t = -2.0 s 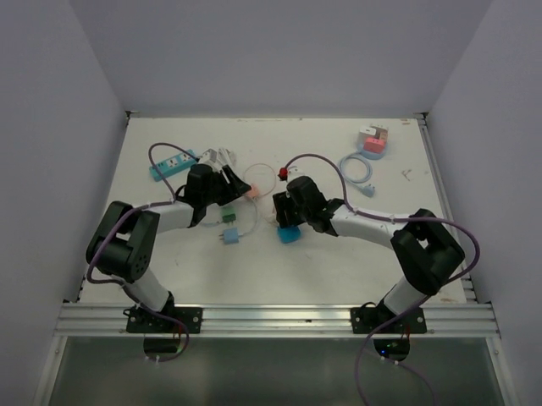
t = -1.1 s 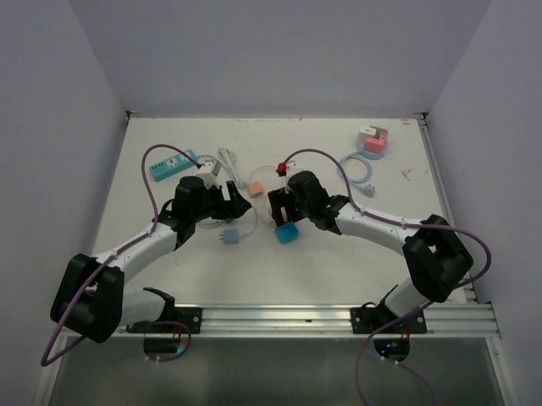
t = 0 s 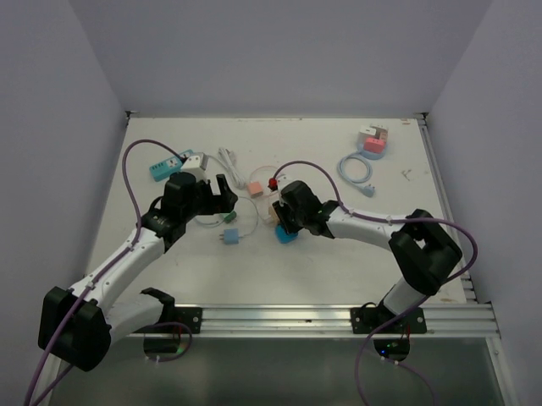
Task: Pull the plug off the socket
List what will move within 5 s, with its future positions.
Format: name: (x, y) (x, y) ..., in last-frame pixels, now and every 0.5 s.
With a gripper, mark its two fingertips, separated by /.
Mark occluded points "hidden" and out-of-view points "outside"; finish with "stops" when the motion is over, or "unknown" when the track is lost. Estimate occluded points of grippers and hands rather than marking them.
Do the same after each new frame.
blue square plug adapter: (285, 233) (283, 232) (283, 232) (283, 232) (283, 232) (284, 232) (282, 226) (277, 213) (274, 213) (276, 210) (280, 212)
tan cube socket: (277, 213) (279, 212) (280, 212) (282, 212) (282, 212) (281, 213) (280, 213) hidden hidden (265, 198) hidden
robot's left gripper: (210, 198)/(236, 197) (213, 198)/(239, 198) (235, 193)/(261, 196) (265, 191)/(288, 206) (272, 198)/(287, 219) (279, 204)/(289, 222) (280, 207)/(289, 221) (258, 193)/(272, 202) (258, 196)/(272, 203) (255, 192)/(270, 198) (246, 190)/(263, 195)
robot's right gripper: (282, 224)/(287, 221) (289, 217)/(289, 217) (318, 209)/(319, 209) (312, 213)/(334, 215) (317, 208)/(343, 212) (316, 208)/(341, 213) (306, 207)/(329, 209) (287, 214)/(304, 212) (270, 217)/(279, 215) (272, 212)/(274, 211) (273, 212)/(276, 212)

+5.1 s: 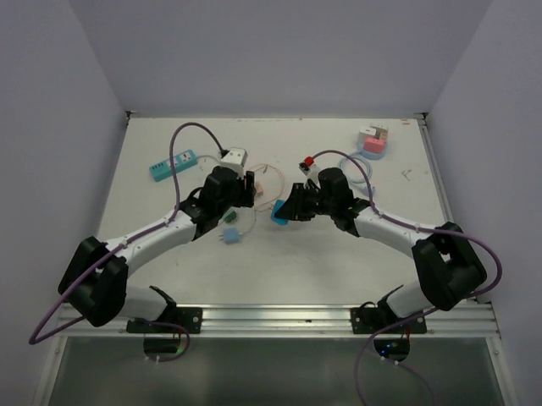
blue square plug adapter: (280, 212) (284, 222) (277, 225) (272, 224) stops
round light-blue corded socket: (373, 147) (373, 147) (373, 147) (373, 147) (373, 147) (373, 147) (373, 147) (373, 147) (373, 148) (338, 182) (301, 219)
white charger plug: (367, 134) (367, 134) (367, 134) (367, 134) (367, 134) (367, 134) (367, 134) (367, 134) (367, 135) (332, 174) (293, 218)
brown charger plug: (382, 134) (382, 134) (382, 134) (382, 134) (382, 134) (382, 134) (382, 134) (382, 134) (382, 135) (345, 167) (305, 204)
white square plug adapter: (378, 129) (378, 129) (378, 129) (378, 129) (378, 129) (378, 129) (378, 129) (378, 129) (378, 130) (338, 166) (295, 204)
robot's left gripper: (237, 186)/(254, 190) (222, 182)/(240, 183) (215, 189)/(233, 191) (202, 179)/(220, 179) (188, 182)/(205, 181) (174, 170)/(202, 168) (158, 171)/(190, 168) (164, 178)/(195, 176) (164, 177)/(196, 176) (165, 177)/(196, 176) (173, 175)/(203, 176)
robot's right gripper: (276, 214)/(278, 214) (280, 224)/(282, 224) (267, 219)/(274, 220) (266, 221)/(282, 221) (274, 219)/(292, 218) (289, 209)/(311, 208) (324, 172)/(349, 176) (329, 164)/(348, 167) (337, 173)/(338, 173) (301, 229)/(302, 228) (309, 261)/(324, 254)

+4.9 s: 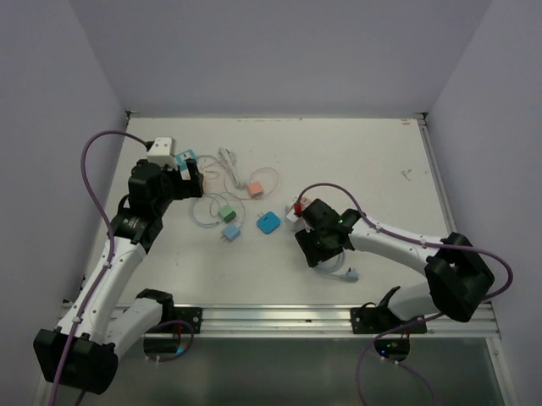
white square plug adapter: (296, 204) (295, 203) (295, 203) (295, 203) (295, 203) (294, 203) (292, 202) (288, 202) (283, 204) (283, 204) hidden
robot's left gripper: (171, 175)/(202, 176) (189, 181)/(217, 184) (199, 188)/(225, 192) (200, 188)/(226, 192) (216, 187)/(241, 193) (270, 180)/(293, 190) (275, 188)/(299, 200) (268, 186)/(292, 197) (257, 189)/(280, 196) (257, 190)/(280, 197) (275, 198)/(296, 210)
robot's right gripper: (309, 264)/(322, 257) (315, 217)/(333, 218) (307, 203)/(323, 208) (320, 224)/(334, 229) (315, 220)/(330, 224) (309, 212)/(333, 215) (309, 217)/(332, 220) (307, 218)/(329, 221) (306, 217)/(328, 221) (308, 217)/(329, 219) (317, 213)/(339, 217)

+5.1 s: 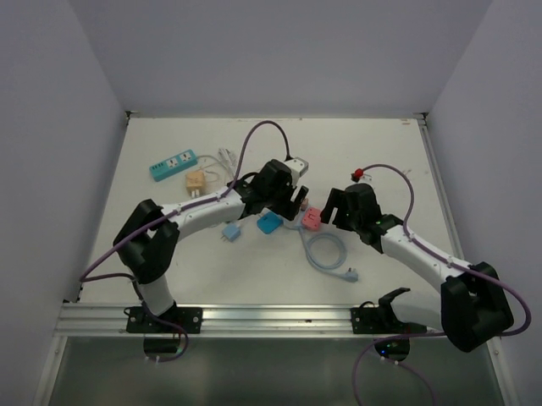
round light-blue corded socket: (298, 217) (298, 217) (297, 218) (294, 218) (296, 211) (299, 207) stops
pink cube plug: (313, 219) (313, 219) (310, 220) (306, 221) (307, 211) (311, 207) (311, 207) (310, 205) stops
brown charger plug: (302, 203) hidden hidden hidden (296, 196) (298, 193) (297, 194) (296, 193) stops
robot's left gripper: (278, 199)/(298, 211) (284, 206)/(299, 216) (289, 212)/(297, 217) (282, 216)/(290, 221) (286, 207)/(295, 211) (289, 206)/(297, 209) (288, 206)/(296, 209) (286, 206)/(295, 209) stops
robot's right gripper: (321, 214)/(342, 219) (324, 216)/(344, 222) (318, 216)/(338, 221) (309, 213)/(326, 217) (301, 212)/(316, 216) (301, 211)/(310, 213) (302, 211)/(310, 213) (303, 209)/(312, 211) (301, 208)/(310, 210) (298, 205)/(306, 207) (300, 206)/(316, 210)

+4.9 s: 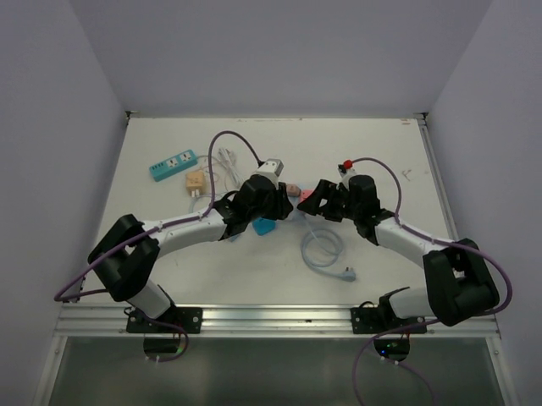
round light-blue corded socket: (296, 204) (297, 206) (298, 208) (298, 209) (297, 210) (296, 209) (311, 213) (304, 216) (302, 217) stops
pink cube plug: (308, 200) (309, 207) (311, 213) (309, 216) (308, 218) (307, 218) (320, 220) (316, 223) (313, 224) stops
white charger plug: hidden hidden hidden hidden hidden hidden (282, 192) (258, 187) (241, 204) (240, 207) hidden
brown charger plug: (292, 189) (296, 192) (297, 195) (297, 196) (296, 198) (294, 197) (307, 198) (303, 204) (299, 205) stops
white square plug adapter: hidden hidden hidden hidden hidden hidden (295, 202) (287, 207) (284, 208) (283, 209) hidden
robot's left gripper: (283, 205)/(292, 206) (286, 206)/(294, 209) (286, 208)/(294, 213) (287, 208)/(294, 213) (285, 209)/(292, 214) (279, 207)/(286, 213) (294, 184)/(301, 190) (257, 179)/(266, 181) (232, 200)/(248, 201) (241, 189)/(264, 194) (273, 197)/(295, 206)
robot's right gripper: (299, 206)/(315, 210) (301, 203)/(318, 209) (303, 201)/(318, 205) (300, 208)/(312, 211) (299, 210)/(309, 212) (296, 208)/(305, 210) (314, 209)/(325, 213) (308, 214)/(318, 216) (304, 215)/(313, 216) stops

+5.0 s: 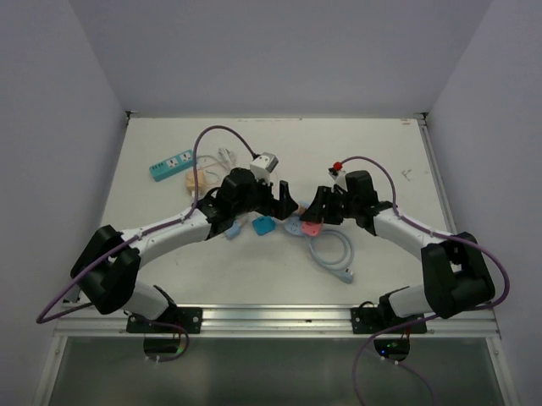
round light-blue corded socket: (299, 220) (299, 221) (298, 222) (296, 221) (289, 208) (280, 191) (295, 199) (294, 200) (290, 209) (288, 208) (285, 206)
pink cube plug: (312, 227) (311, 228) (310, 228) (308, 227) (301, 216) (295, 201) (306, 206) (305, 210) (304, 220) (302, 218) (301, 217)
brown charger plug: (298, 209) hidden hidden hidden hidden hidden (295, 159) hidden hidden hidden hidden
white square plug adapter: hidden (280, 215) (279, 216) (279, 216) hidden hidden (281, 194) (275, 193) (269, 204) (265, 202) (262, 200)
robot's left gripper: (274, 197)/(297, 206) (286, 199)/(305, 206) (289, 204)/(304, 209) (291, 207)/(301, 210) (281, 191)/(292, 194) (275, 175)/(287, 179) (288, 154)/(300, 158) (224, 172)/(236, 171) (213, 198)/(229, 196) (207, 182)/(233, 179) (228, 182)/(248, 192)
robot's right gripper: (302, 218)/(311, 219) (301, 218)/(310, 219) (301, 219)/(310, 220) (301, 220)/(311, 220) (294, 206)/(303, 205) (287, 190)/(296, 190) (301, 199)/(311, 202) (296, 195)/(306, 196) (294, 210)/(302, 210) (292, 209)/(300, 208) (289, 207)/(295, 204)

